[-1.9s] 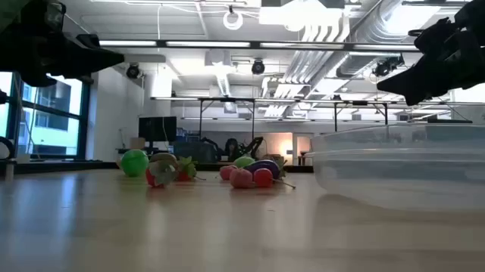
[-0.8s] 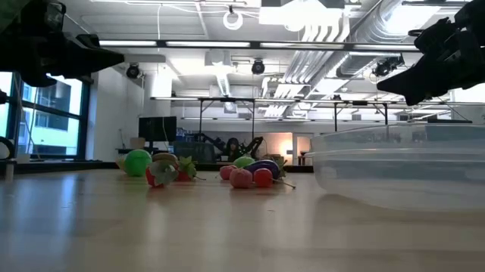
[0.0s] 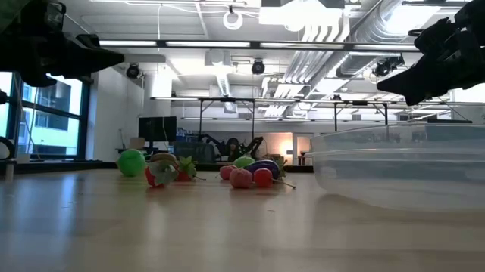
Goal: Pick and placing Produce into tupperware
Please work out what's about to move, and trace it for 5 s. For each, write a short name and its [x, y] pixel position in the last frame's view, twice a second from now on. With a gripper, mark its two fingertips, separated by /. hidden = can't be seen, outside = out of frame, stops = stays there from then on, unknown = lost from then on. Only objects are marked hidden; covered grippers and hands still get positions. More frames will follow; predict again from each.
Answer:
robot's left gripper: [123, 57]/[123, 57] [123, 57]/[123, 57] [124, 58]/[124, 58] [122, 52]/[122, 52] [120, 5]/[120, 5] [130, 33]/[130, 33] [153, 92]/[153, 92] [172, 122]/[169, 121] [163, 147]/[160, 150] [168, 155]/[165, 159] [164, 164]/[160, 170]
robot's right gripper: [378, 87]/[378, 87] [378, 87]/[378, 87] [378, 87]/[378, 87] [376, 81]/[376, 81] [373, 63]/[373, 63] [373, 66]/[372, 69] [371, 71]/[369, 80] [376, 93]/[374, 100] stops

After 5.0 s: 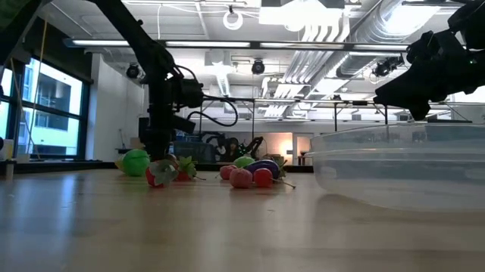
brown kiwi: [164, 162] [164, 162] [164, 162] [178, 160] [206, 141] [267, 81] [321, 8] [367, 67] [365, 113] [357, 131] [348, 144]
clear plastic container: [402, 167] [402, 167] [402, 167] [402, 167] [402, 167] [402, 167] [402, 167] [402, 167] [402, 167] [397, 167] [379, 165]
robot's left gripper: [164, 164]/[160, 170] [164, 165]/[161, 170] [165, 165]/[162, 170] [174, 167]/[171, 168] [211, 151]/[206, 151] [278, 77]/[270, 74] [339, 6]/outside [376, 75]/[361, 78] [377, 120]/[356, 129] [368, 137]/[343, 149] [364, 145]/[338, 159]

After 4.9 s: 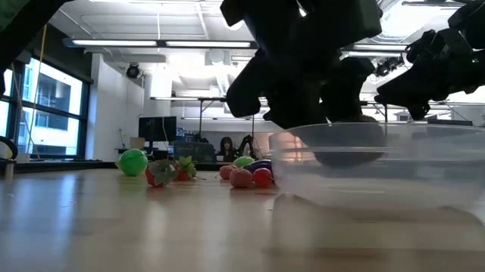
brown kiwi: [349, 142] [347, 153] [348, 162] stops
robot's left gripper: [364, 145]/[339, 159] [359, 146]/[330, 162] [320, 76]/[298, 79] [247, 55]/[229, 59] [197, 25]/[189, 27] [150, 32]/[141, 30] [146, 33]/[138, 31] [146, 33]/[137, 31] [146, 34]/[136, 33] [141, 43]/[128, 46] [140, 42]/[125, 44]
robot's right gripper: [378, 92]/[376, 99] [378, 92]/[376, 99] [378, 92]/[376, 99] [379, 90]/[376, 97] [378, 91]/[375, 97] [366, 97]/[364, 102] [349, 114]/[348, 117] [340, 148]/[339, 149] [337, 173]/[334, 173] [334, 180]/[331, 178] [335, 180]/[332, 179]

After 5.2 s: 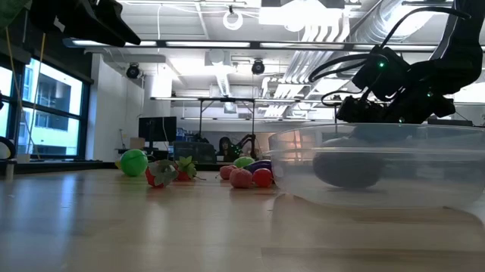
small dark blueberry: hidden hidden hidden [342, 89] hidden hidden hidden [374, 182] stops
robot's right gripper: [335, 179]/[333, 179] [328, 172]/[327, 172] [313, 108]/[312, 109] [361, 109]/[358, 111] [374, 165]/[371, 166] [372, 164]/[365, 165] [320, 105]/[317, 106] [287, 123]/[286, 124] [282, 159]/[282, 158] [275, 161]/[275, 162] [276, 169]/[275, 170]

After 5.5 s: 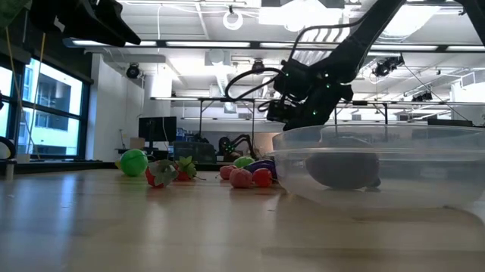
red strawberry: [274, 165] [274, 165] [292, 103] hidden hidden hidden hidden hidden hidden hidden hidden
robot's right gripper: [277, 171]/[276, 170] [276, 170]/[276, 170] [283, 110]/[282, 114] [338, 96]/[336, 101] [363, 157]/[358, 157] [358, 166]/[353, 164] [327, 109]/[325, 110] [262, 89]/[268, 94] [252, 131]/[255, 133] [246, 144]/[250, 146] [244, 157]/[249, 157]

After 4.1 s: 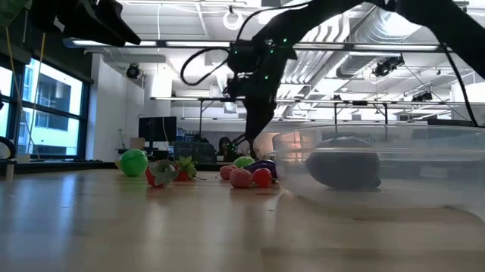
brown kiwi: [343, 163] [343, 163] [343, 163] [343, 163] [343, 163] [343, 163] [343, 163] [343, 163] [343, 163] [338, 163] [320, 162]
light green lime: [244, 165] [244, 165] [244, 165] [244, 165] [245, 165] [246, 165] [250, 113] [261, 63] [318, 79] [376, 128] [390, 159]
robot's right gripper: [249, 137]/[252, 139] [245, 144]/[249, 145] [244, 159]/[249, 159] [244, 167]/[249, 166] [244, 166]/[248, 166] [245, 166]/[248, 166] [244, 135]/[247, 138] [258, 62]/[263, 67] [325, 78]/[332, 80] [368, 134]/[372, 137] [371, 160]/[375, 161]

